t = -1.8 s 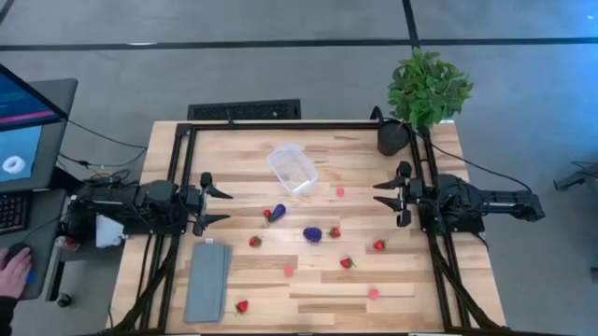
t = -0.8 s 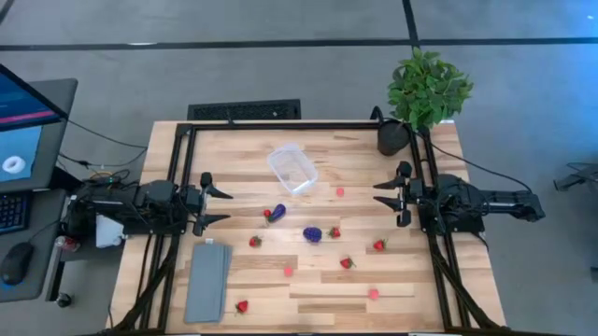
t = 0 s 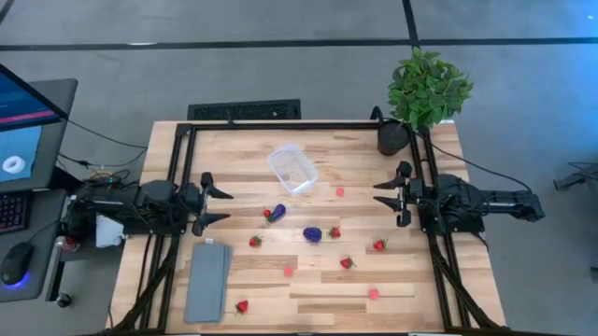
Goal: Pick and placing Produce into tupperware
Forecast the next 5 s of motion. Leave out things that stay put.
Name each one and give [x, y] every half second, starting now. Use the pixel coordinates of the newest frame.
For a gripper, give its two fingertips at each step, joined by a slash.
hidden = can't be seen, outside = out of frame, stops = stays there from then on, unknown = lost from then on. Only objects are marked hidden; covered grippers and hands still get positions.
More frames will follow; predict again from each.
robot's left gripper: [233, 197]/[230, 214] [229, 182]/[226, 191] [227, 172]/[227, 182] [224, 166]/[227, 174] [229, 178]/[227, 185] [228, 179]/[224, 186] [234, 188]/[230, 196] [235, 186]/[232, 197] [235, 184]/[234, 194] [236, 187]/[236, 196] [235, 190]/[237, 198]
robot's right gripper: [373, 197]/[373, 186] [373, 197]/[373, 186] [375, 194]/[375, 184] [383, 183]/[379, 178] [383, 182]/[379, 179] [380, 190]/[375, 183] [360, 217]/[355, 209] [358, 234]/[354, 224] [378, 253]/[377, 245] [390, 247]/[390, 240] [390, 256]/[390, 249]

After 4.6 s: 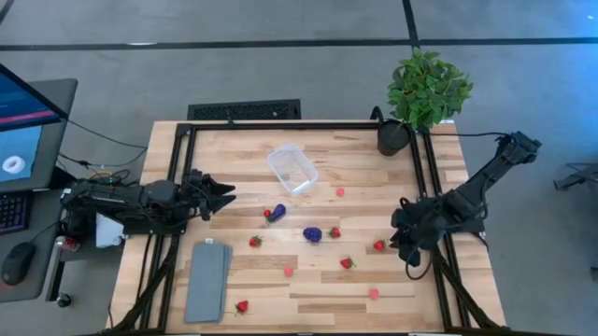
robot's right gripper: [390, 247]/[391, 240] [389, 257]/[389, 249] [384, 259]/[386, 244] [381, 254]/[382, 238] [380, 252]/[380, 236] stops

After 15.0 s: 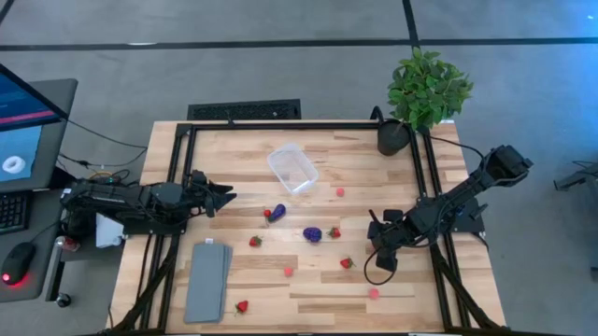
red strawberry: [377, 246] [377, 246] [377, 246] [377, 246] hidden hidden [357, 245] [336, 231] [320, 216] [309, 200] [297, 184]
robot's right gripper: [378, 252]/[379, 241] [378, 252]/[379, 241] [377, 252]/[379, 241] [377, 252]/[379, 242] [376, 254]/[378, 244] [371, 257]/[373, 247] [353, 253]/[355, 243] [332, 242]/[333, 231] [314, 219]/[315, 209] [306, 189]/[308, 180] [290, 184]/[294, 176]

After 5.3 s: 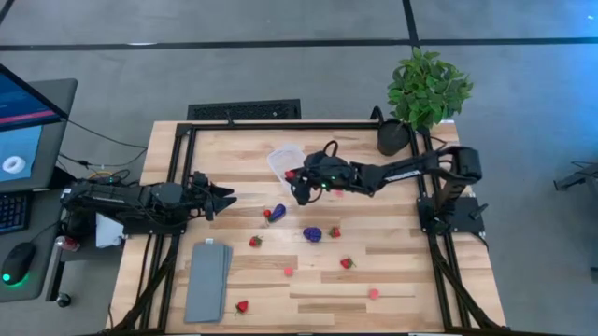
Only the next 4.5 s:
red strawberry: [291, 174] [292, 167] [294, 161] [294, 165] hidden hidden hidden [300, 185] stops
robot's right gripper: [286, 178]/[291, 171] [288, 168]/[294, 160] [290, 164]/[297, 156] [290, 170]/[296, 162] [288, 174]/[295, 165] [288, 173]/[295, 162] [316, 185]/[322, 172] [333, 197]/[341, 187] [340, 200]/[349, 191] [344, 192]/[355, 188]

